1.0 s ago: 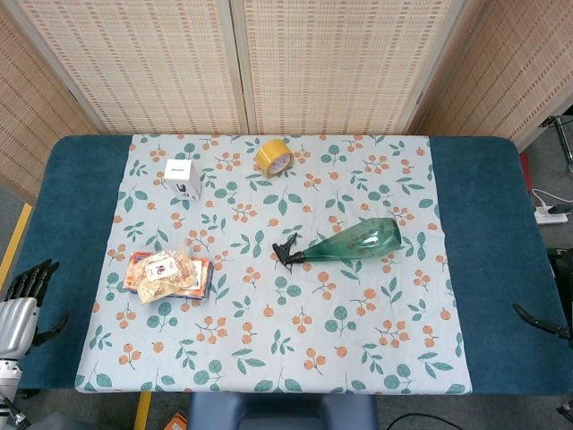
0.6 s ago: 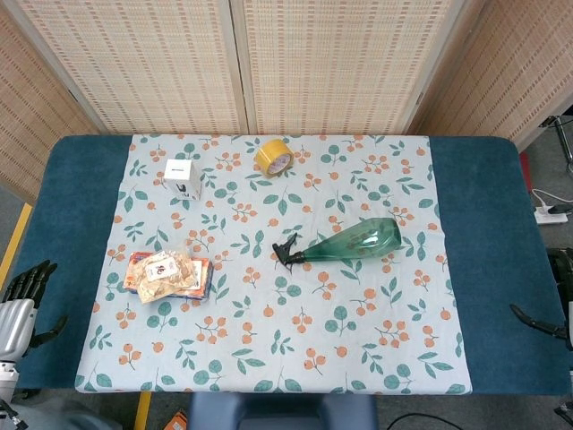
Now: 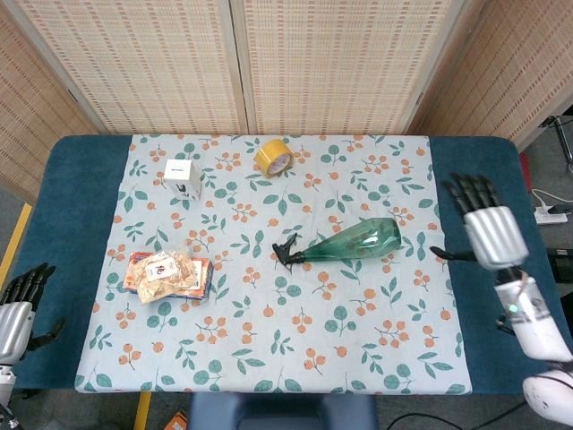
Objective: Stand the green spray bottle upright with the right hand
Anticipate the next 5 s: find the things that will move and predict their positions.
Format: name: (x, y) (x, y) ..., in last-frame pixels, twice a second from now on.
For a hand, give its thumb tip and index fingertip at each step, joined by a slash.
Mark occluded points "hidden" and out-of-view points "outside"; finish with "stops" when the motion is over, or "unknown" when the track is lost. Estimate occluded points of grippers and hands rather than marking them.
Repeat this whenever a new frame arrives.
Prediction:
green spray bottle: (349, 243) (349, 243) (349, 243) (349, 243) (349, 243) (345, 245) (332, 240) (336, 229) (344, 235) (342, 245) (337, 248)
left hand: (64, 319)/(55, 267) (57, 320)/(48, 267) (59, 321)/(49, 268) (52, 317)/(41, 265) (55, 317)/(44, 265) (56, 317)/(45, 265) (59, 317)/(48, 265) (63, 318)/(53, 266) (64, 317)/(54, 265) stops
right hand: (431, 248)/(444, 182) (338, 239)/(319, 183) (321, 274)/(304, 223) (325, 273)/(308, 225) (326, 268)/(315, 227) (318, 264)/(317, 218) (304, 257)/(302, 215) (316, 239)/(324, 204) (335, 238)/(348, 209) (333, 248)/(347, 221) (328, 251)/(340, 225)

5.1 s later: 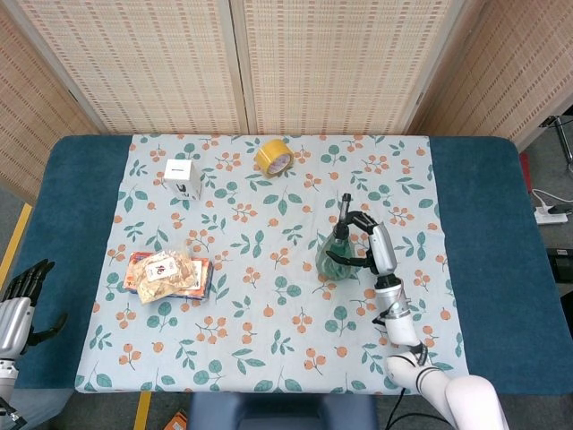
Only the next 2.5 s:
left hand: (65, 313)/(55, 262) (66, 314)/(56, 262) (68, 315)/(58, 263) (72, 315)/(62, 263) (76, 315)/(67, 263) (75, 316)/(67, 264)
right hand: (327, 252)/(338, 226) (326, 258)/(335, 211) (331, 265)/(341, 214) (362, 270)/(376, 211) (431, 274)/(444, 217) (510, 285)/(534, 242)

